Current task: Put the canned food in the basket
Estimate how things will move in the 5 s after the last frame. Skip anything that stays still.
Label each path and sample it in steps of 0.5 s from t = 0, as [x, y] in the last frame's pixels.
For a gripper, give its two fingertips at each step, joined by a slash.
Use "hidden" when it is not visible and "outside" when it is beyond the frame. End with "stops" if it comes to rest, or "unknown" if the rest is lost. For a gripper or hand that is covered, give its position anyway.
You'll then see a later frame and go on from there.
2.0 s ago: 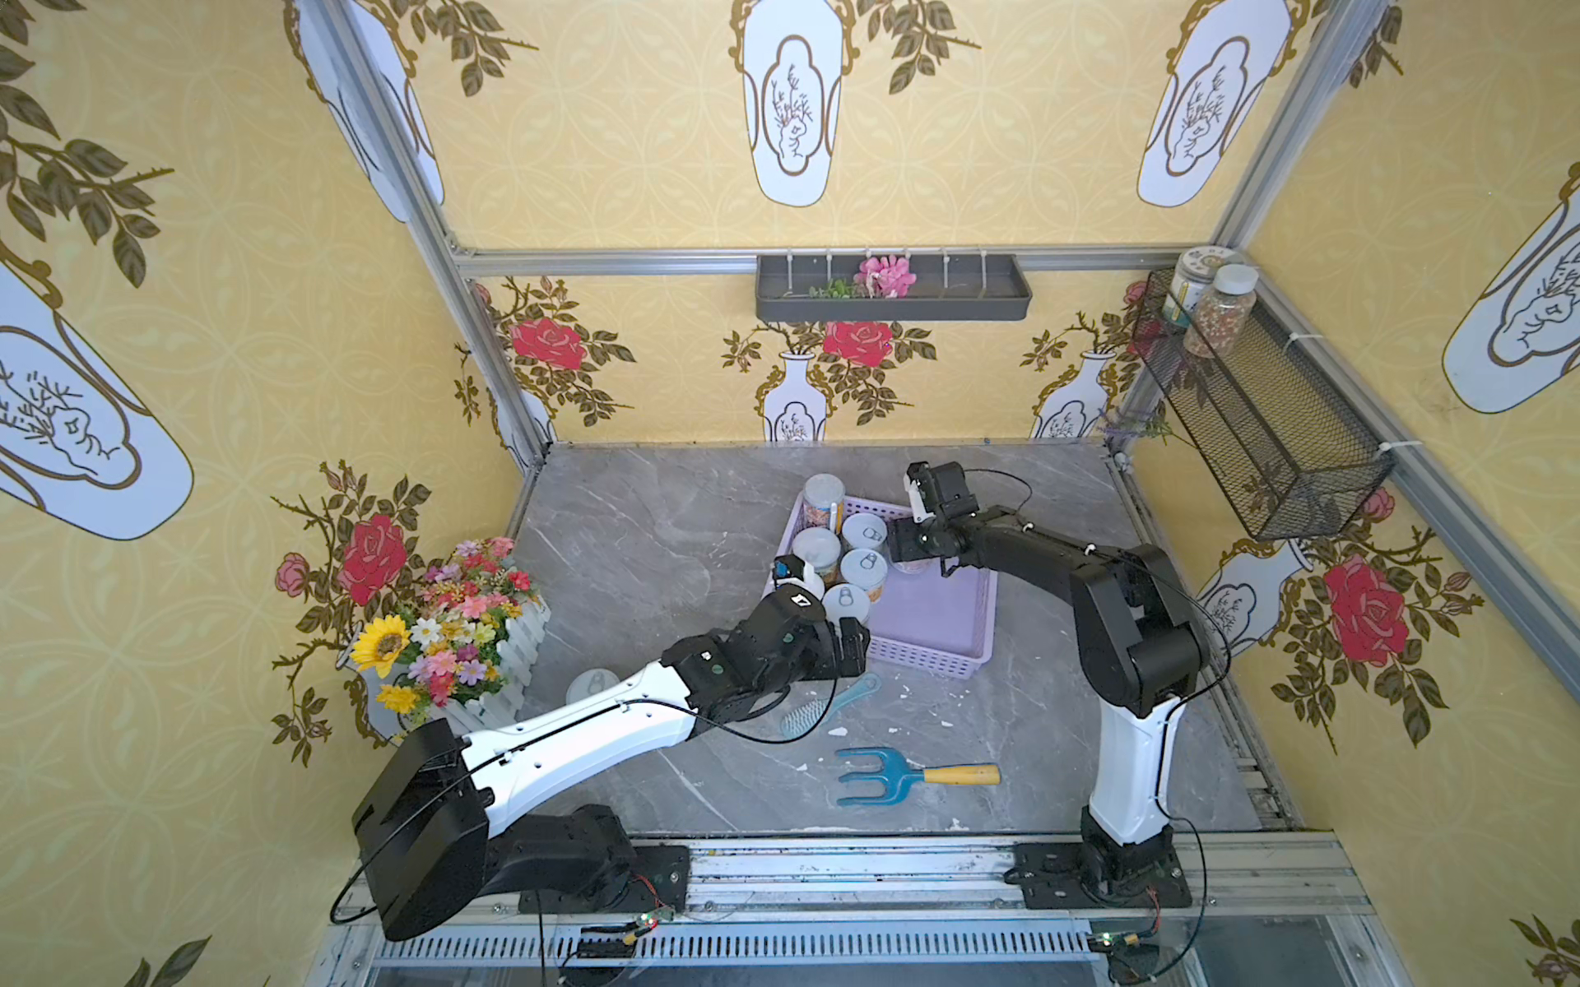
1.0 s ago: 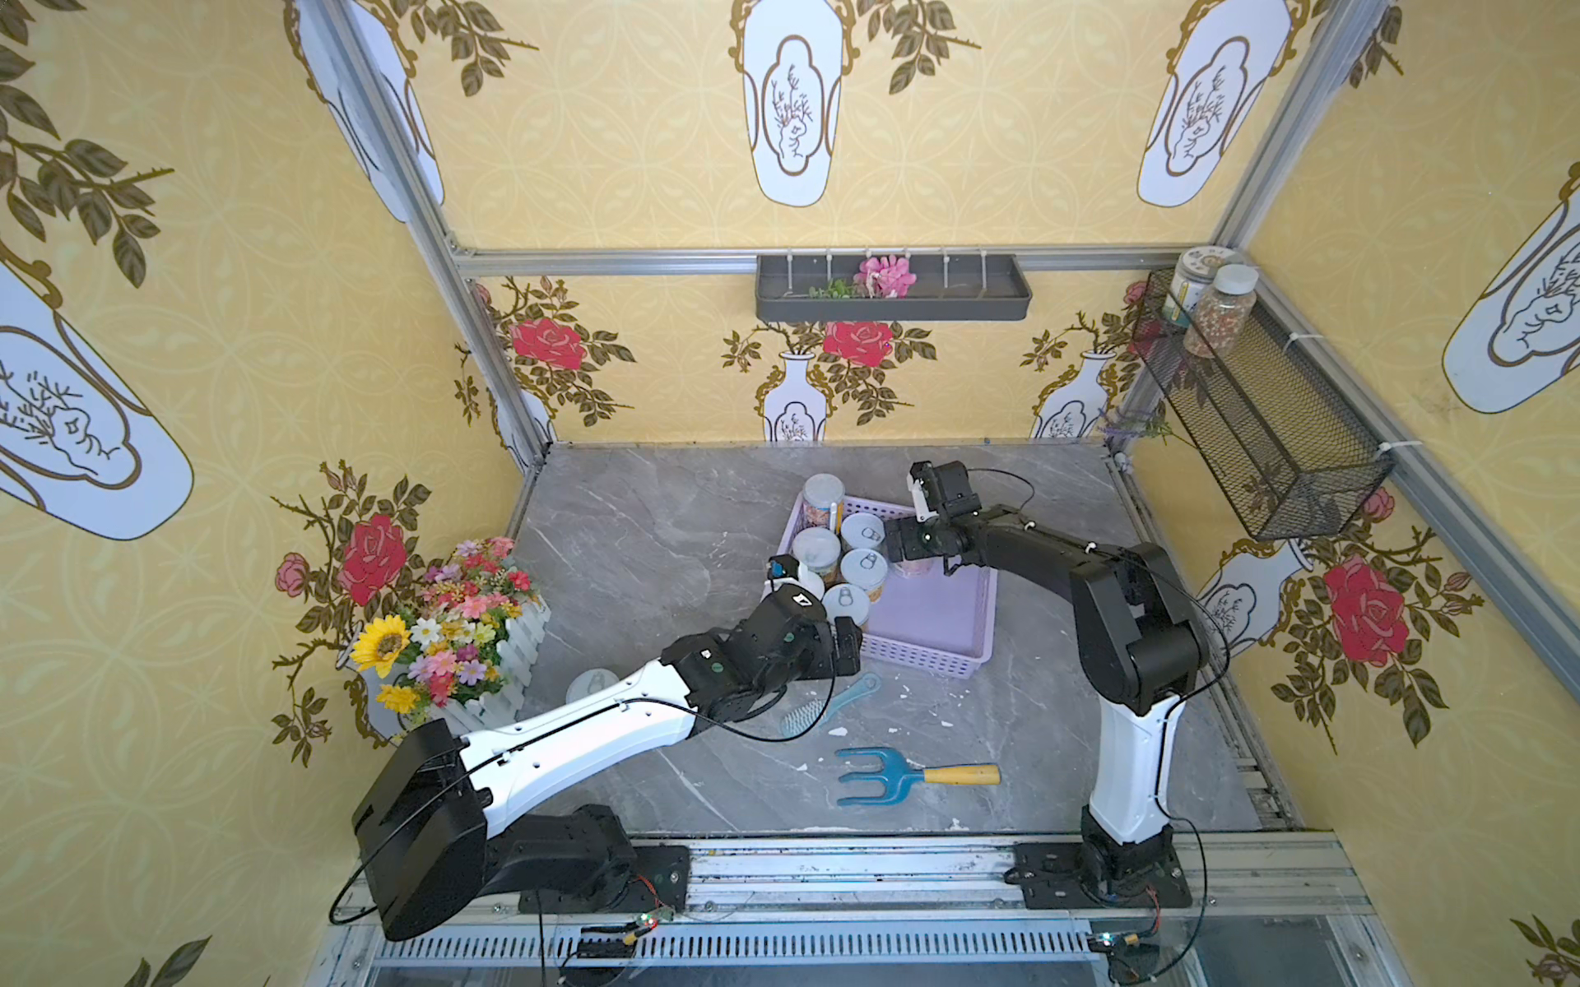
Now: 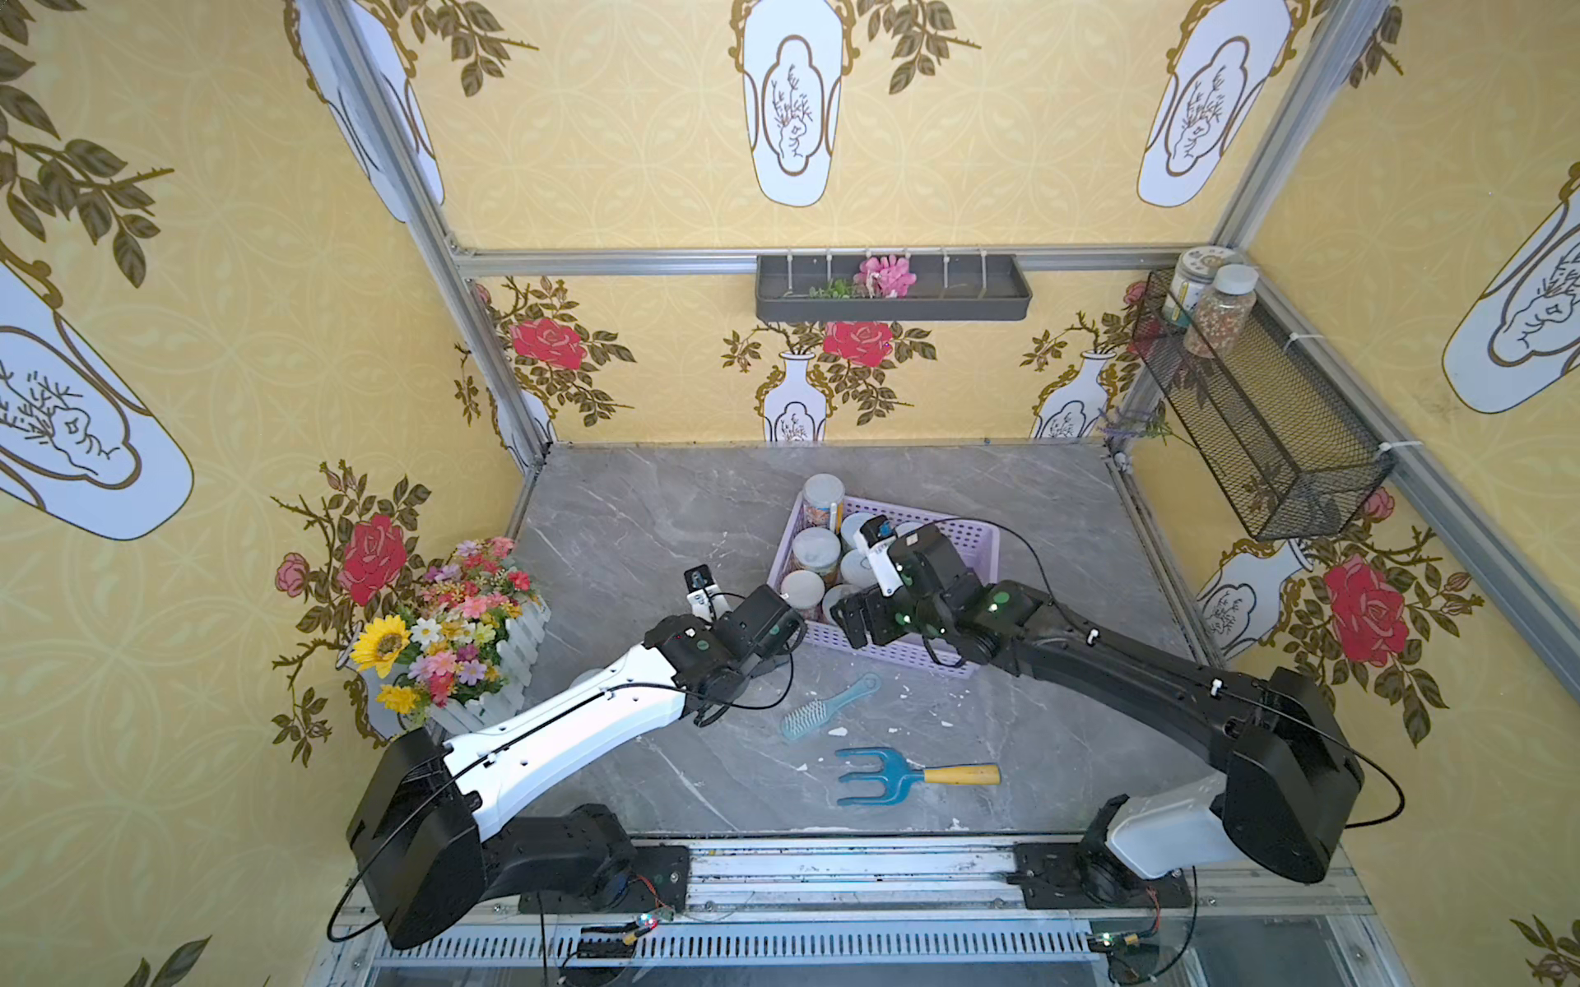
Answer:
pink can with pull-tab lid: hidden hidden hidden hidden [601, 704] [602, 706] [609, 701] [643, 676] hidden hidden hidden
robot's left gripper: [699, 661]/[764, 636] [618, 703]/[673, 652] [582, 726]/[629, 669] [578, 724]/[624, 667] [574, 721]/[614, 669] [577, 719]/[612, 677] [578, 718]/[613, 675] [609, 688]/[650, 649] [674, 632]/[723, 607] [773, 594]/[825, 588] [856, 571]/[906, 581]
robot's right gripper: [834, 611]/[887, 587] [779, 692]/[825, 647] [775, 696]/[819, 646] [778, 697]/[822, 646] [769, 724]/[805, 666] [765, 730]/[799, 671] [766, 730]/[800, 671] [775, 723]/[813, 668] [798, 678]/[843, 636] [870, 634]/[926, 611] [934, 627]/[995, 619]

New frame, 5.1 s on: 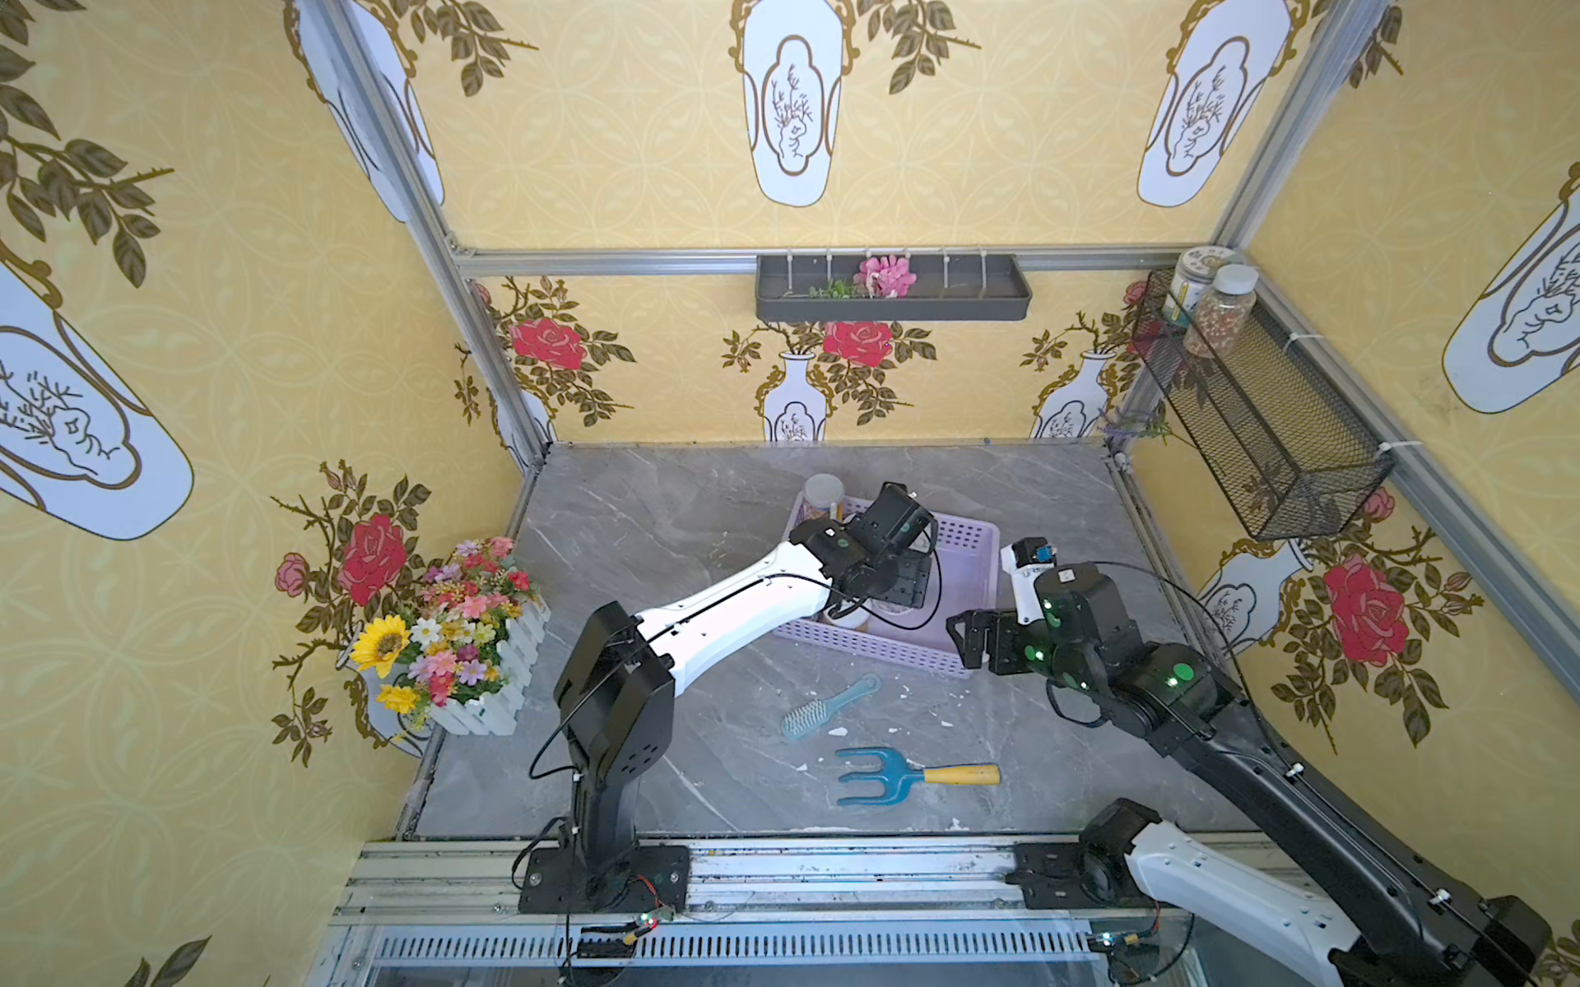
robot's left gripper: [870, 569]/[920, 581] [902, 572]/[950, 589] [901, 571]/[945, 592] [904, 563]/[945, 588] [898, 567]/[937, 593] [893, 565]/[932, 589] [892, 564]/[931, 587] [890, 562]/[931, 586] [883, 552]/[931, 578] [871, 551]/[933, 573] [811, 597]/[876, 604]
robot's right gripper: [949, 623]/[1011, 620] [990, 626]/[1053, 634] [997, 634]/[1061, 644] [1001, 637]/[1065, 647] [999, 637]/[1063, 648] [997, 638]/[1061, 649] [995, 639]/[1059, 650] [995, 641]/[1058, 652] [995, 641]/[1058, 653] [972, 635]/[1030, 636] [936, 621]/[989, 612]

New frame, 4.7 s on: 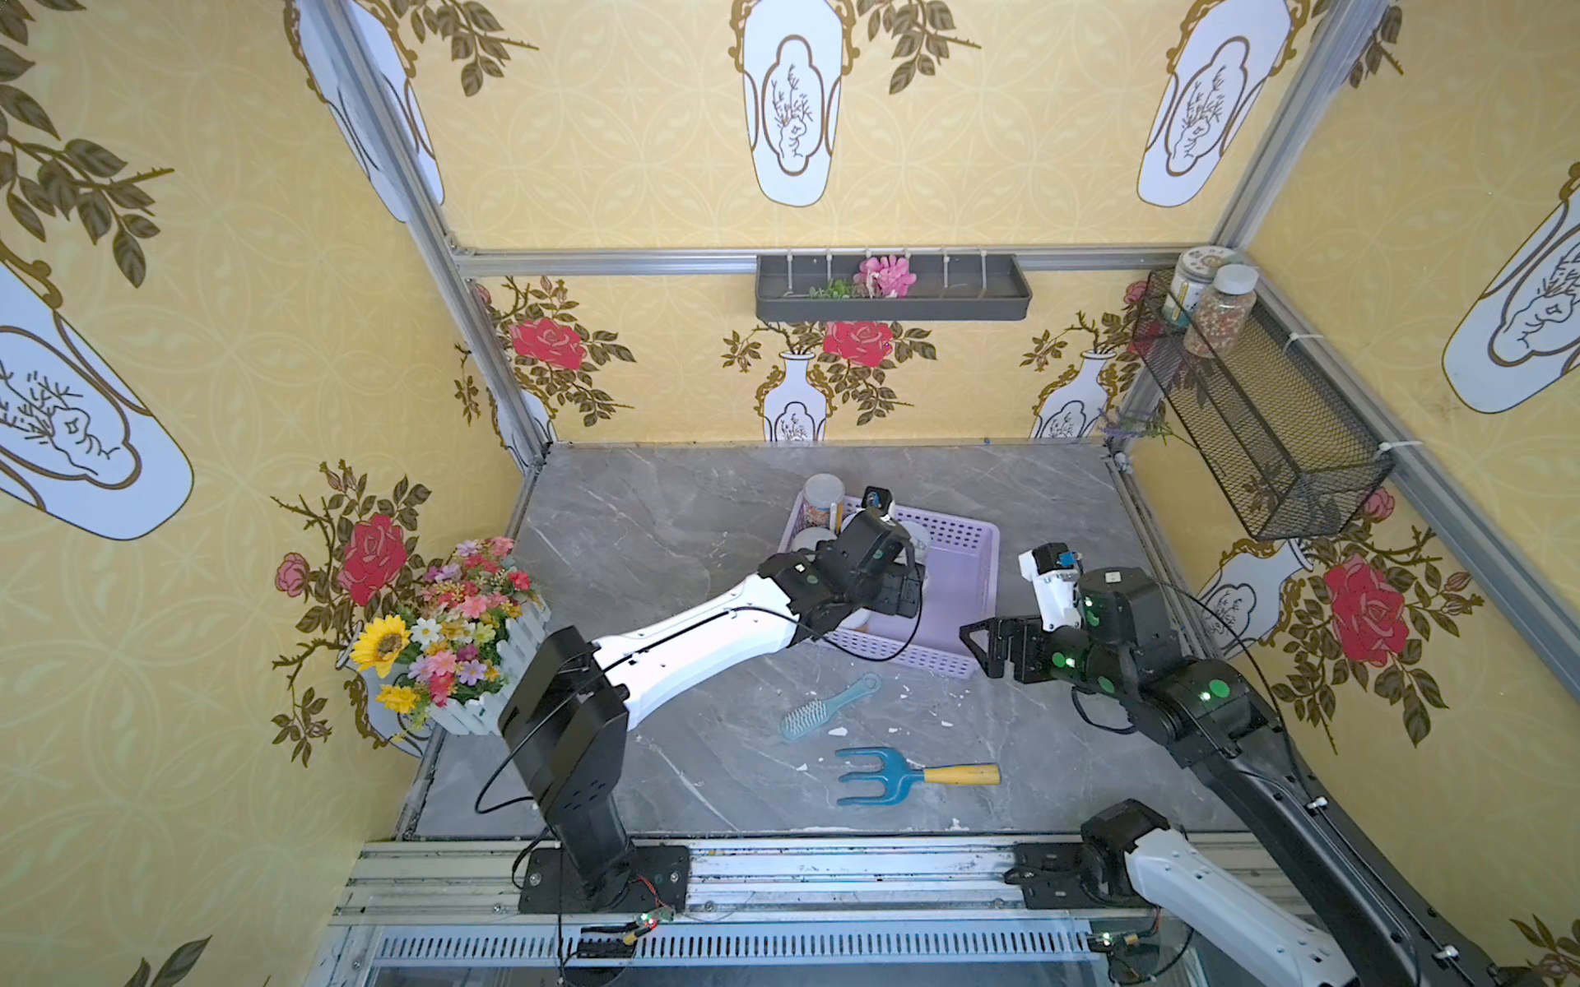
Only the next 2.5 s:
robot's left gripper: [850, 562]/[915, 578] [789, 597]/[854, 599] [687, 579]/[748, 577] [626, 581]/[688, 569] [611, 609]/[673, 598] [615, 595]/[678, 594]
robot's right gripper: [962, 632]/[1017, 627] [926, 614]/[976, 604] [971, 584]/[1029, 578] [1025, 581]/[1087, 588] [1016, 603]/[1076, 609] [1014, 601]/[1074, 606]

